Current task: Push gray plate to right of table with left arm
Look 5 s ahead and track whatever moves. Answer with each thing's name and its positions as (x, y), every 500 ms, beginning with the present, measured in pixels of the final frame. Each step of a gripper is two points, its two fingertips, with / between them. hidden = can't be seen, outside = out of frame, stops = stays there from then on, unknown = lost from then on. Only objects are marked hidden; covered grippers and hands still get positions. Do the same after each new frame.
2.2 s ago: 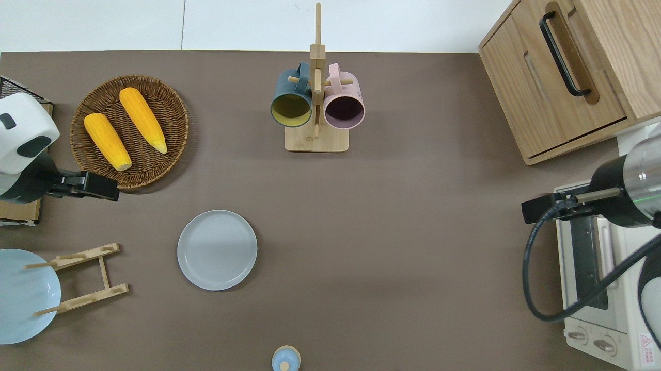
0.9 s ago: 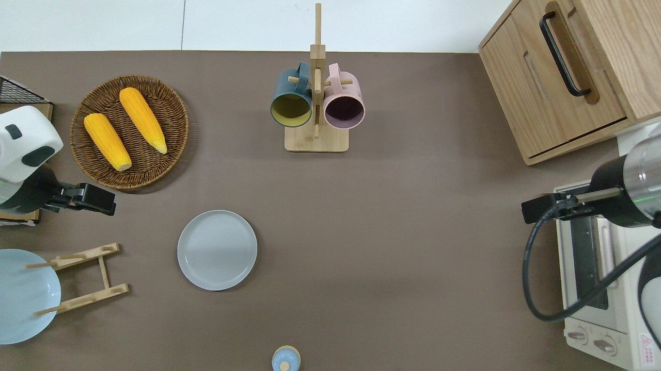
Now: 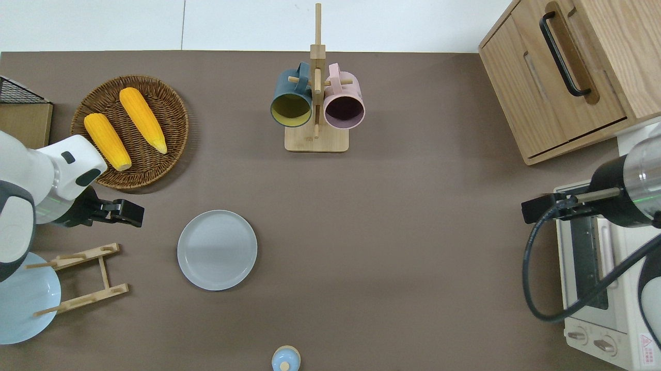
gray plate: (217, 250) (217, 250) (217, 250) (217, 250) (217, 250) (217, 250) (217, 250) (218, 251) (223, 251) (241, 252) (266, 256)
robot's left gripper: (147, 230)/(103, 230) (160, 242)/(119, 242) (173, 250)/(134, 252) (181, 254)/(143, 256) (184, 258)/(148, 260) (198, 257)/(165, 260) (197, 257)/(171, 260) (186, 257)/(184, 257) (187, 257)/(185, 257) (207, 259)/(205, 260) (231, 265)/(229, 265)

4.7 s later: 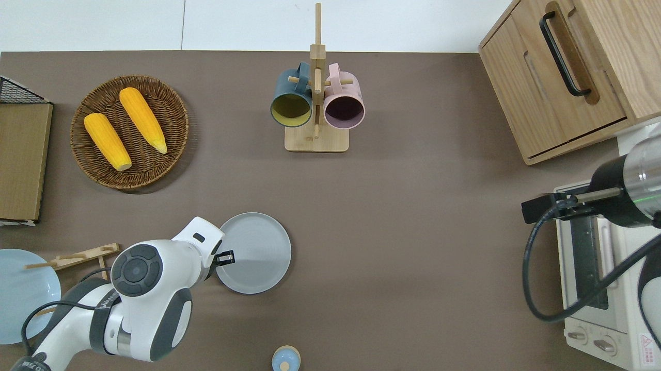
gray plate: (252, 254) (278, 257) (302, 257) (325, 256) (352, 255) (375, 254) (397, 253) (411, 253) (427, 253) (433, 252) (438, 251)
robot's left gripper: (217, 262)/(216, 262) (244, 268)/(242, 269) (269, 269)/(268, 270) (295, 270)/(294, 271) (323, 271)/(322, 272) (345, 272)/(344, 273) (363, 271)/(361, 272) (382, 272)/(381, 273) (396, 275)/(395, 275) (406, 272)/(405, 273) (413, 266)/(400, 275)

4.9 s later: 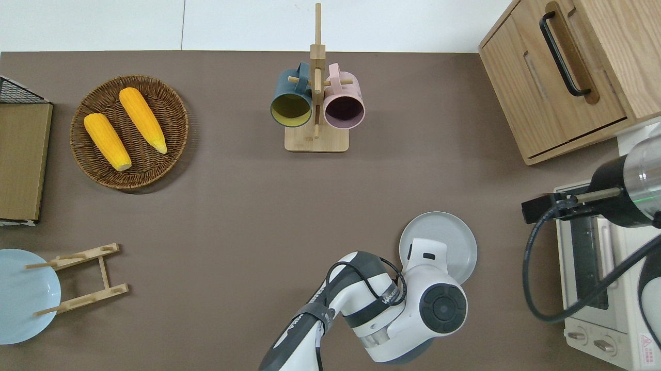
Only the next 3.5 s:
robot's left gripper: (412, 267)/(400, 275) (416, 259)/(389, 279) (413, 249)/(384, 272) (383, 233)/(347, 251) (334, 212)/(291, 228) (260, 207)/(208, 219) (170, 206)/(113, 213) (97, 210)/(39, 211)

